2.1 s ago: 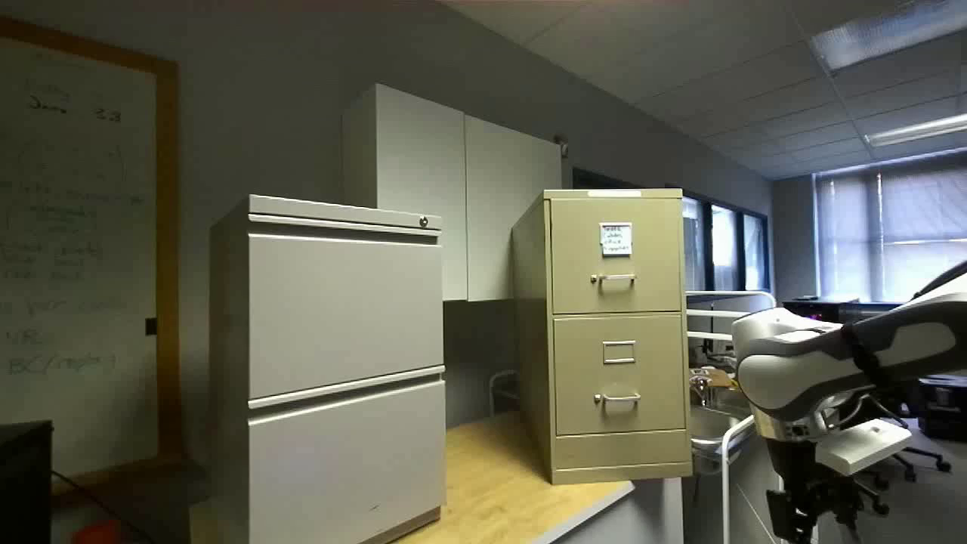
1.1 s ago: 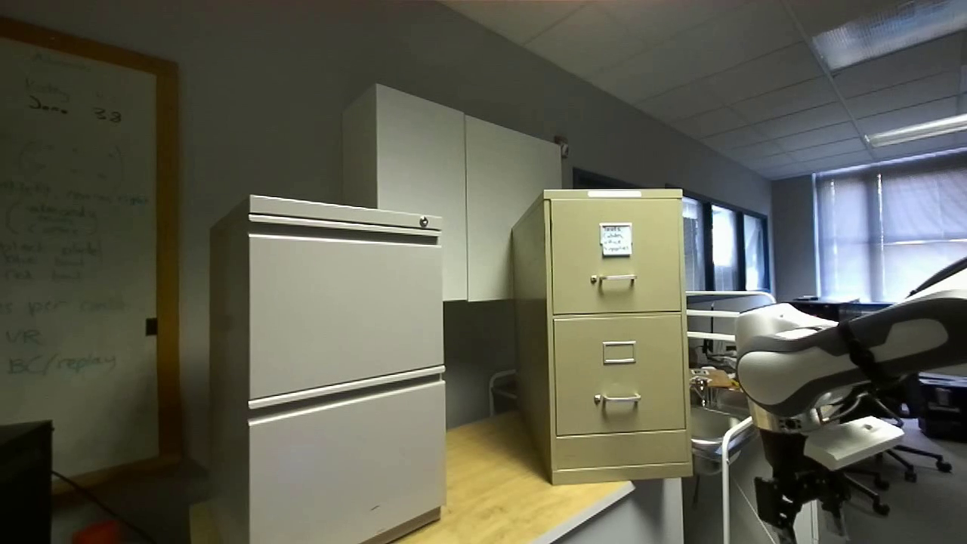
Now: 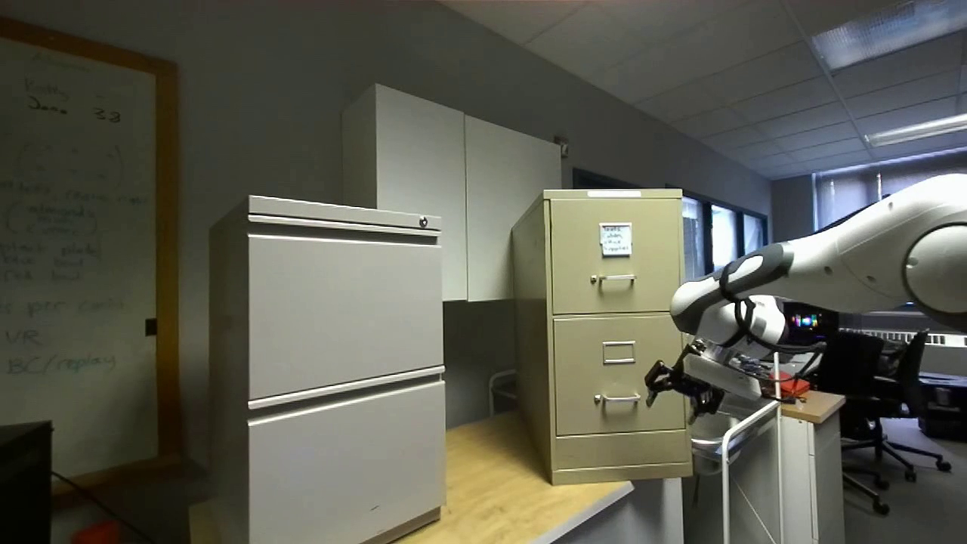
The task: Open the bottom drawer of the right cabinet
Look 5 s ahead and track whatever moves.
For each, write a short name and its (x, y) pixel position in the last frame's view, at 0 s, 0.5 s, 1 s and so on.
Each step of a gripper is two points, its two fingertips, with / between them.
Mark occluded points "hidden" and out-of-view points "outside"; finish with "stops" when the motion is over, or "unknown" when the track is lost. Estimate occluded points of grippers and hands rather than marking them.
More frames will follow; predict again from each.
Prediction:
gripper: (688, 421)/(649, 405) (655, 409)/(626, 383) (639, 419)/(619, 387) (636, 417)/(621, 385) (627, 408)/(621, 396) (630, 404)/(627, 399) (634, 403)/(624, 390) (634, 404)/(612, 377) (627, 415)/(615, 404) stops

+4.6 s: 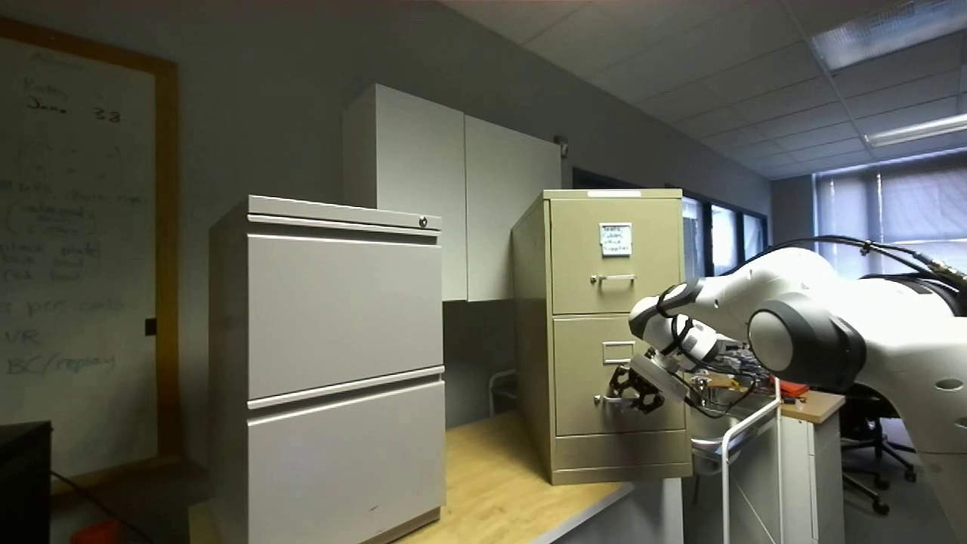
olive filing cabinet drawer: (619, 375) (619, 375) (621, 376) (625, 378) (631, 384) (639, 392) (647, 400) (663, 411) (671, 415) stops
gripper: (623, 411)/(615, 405) (621, 410)/(615, 406) (621, 410)/(617, 407) (623, 412)/(621, 410) (627, 420)/(625, 417) (636, 432)/(635, 430) (652, 447)/(650, 445) (668, 465)/(664, 460) (687, 496)/(667, 463) (710, 509)/(672, 465) (745, 500)/(692, 465)

